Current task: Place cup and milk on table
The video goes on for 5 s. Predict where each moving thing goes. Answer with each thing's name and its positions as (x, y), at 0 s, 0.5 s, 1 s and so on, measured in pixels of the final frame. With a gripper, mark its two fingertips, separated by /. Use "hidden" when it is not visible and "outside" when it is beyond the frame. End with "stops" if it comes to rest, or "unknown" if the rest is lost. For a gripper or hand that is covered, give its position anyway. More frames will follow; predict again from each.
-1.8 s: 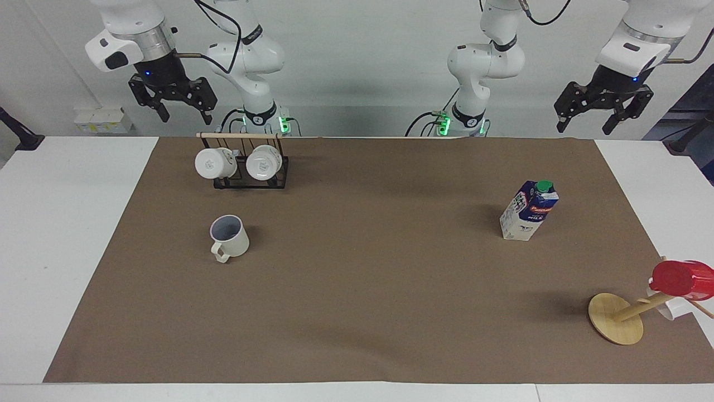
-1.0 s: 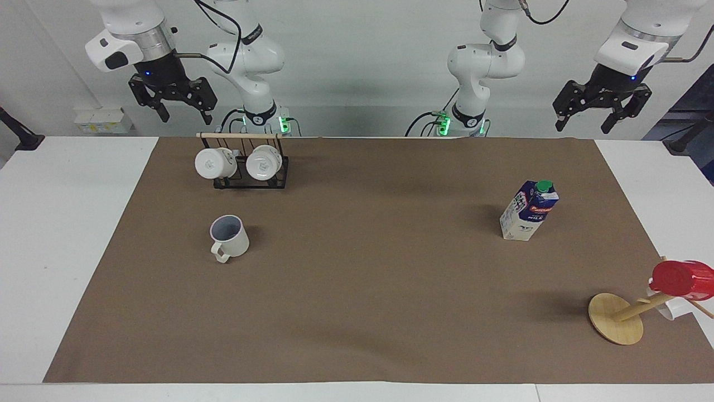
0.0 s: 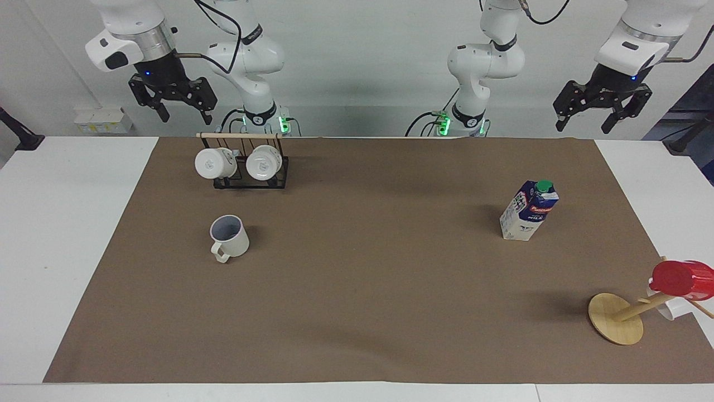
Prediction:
robot's right gripper: (167, 119)/(207, 122) (167, 119)/(207, 122) (167, 119)/(207, 122) (167, 119)/(207, 122) (172, 140)/(212, 143) (201, 198)/(236, 201) (211, 220)/(244, 225) (224, 226)/(255, 230) (224, 227)/(254, 232) (236, 233)/(242, 234) (239, 231)/(241, 232)

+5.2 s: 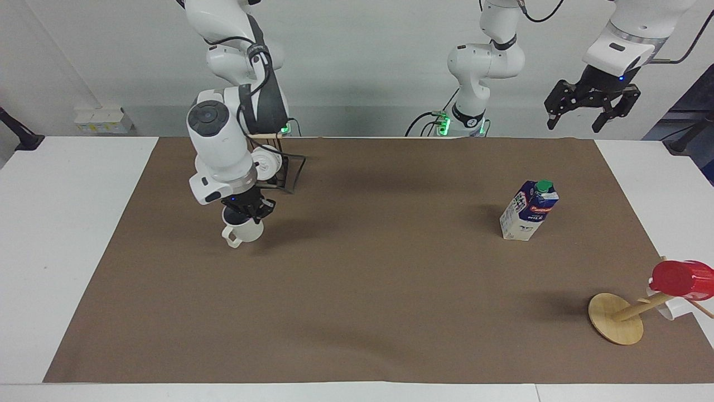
white mug: (242, 227) (284, 213) (318, 206) (334, 208) stops
robot's left gripper: (553, 127)/(595, 129) (552, 127)/(594, 129) (552, 127)/(594, 129) (552, 127)/(594, 129) (552, 127)/(594, 129) (549, 131)/(590, 134) (536, 162)/(574, 165) (534, 179)/(570, 181) (531, 186)/(566, 188) (533, 190)/(568, 192) (531, 199)/(566, 201)
robot's right gripper: (253, 221)/(255, 221) (302, 206)/(303, 206) (333, 198)/(334, 198) (352, 204)/(353, 204) (352, 208)/(353, 208) (351, 209)/(352, 209) (344, 208)/(362, 210) (325, 193)/(358, 197) (280, 178)/(315, 180) (218, 159)/(256, 162) (178, 136)/(217, 141)

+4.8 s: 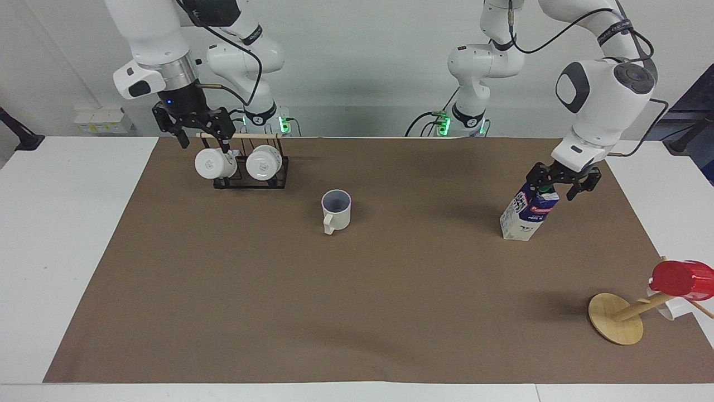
blue and white milk carton: (529, 211) (529, 211) (533, 213) (497, 214) (444, 209) (403, 211) (398, 211) stops
robot's left gripper: (534, 196)/(568, 198) (530, 199)/(564, 202) (536, 204)/(552, 205) (502, 202)/(515, 203) (446, 195)/(459, 196) (397, 200)/(409, 200) (384, 194)/(413, 197) (401, 168)/(435, 170) (451, 164)/(486, 166) (512, 158)/(552, 161) (525, 138)/(566, 141)
robot's right gripper: (187, 145)/(225, 150) (171, 133)/(210, 137) (160, 120)/(201, 123) stops

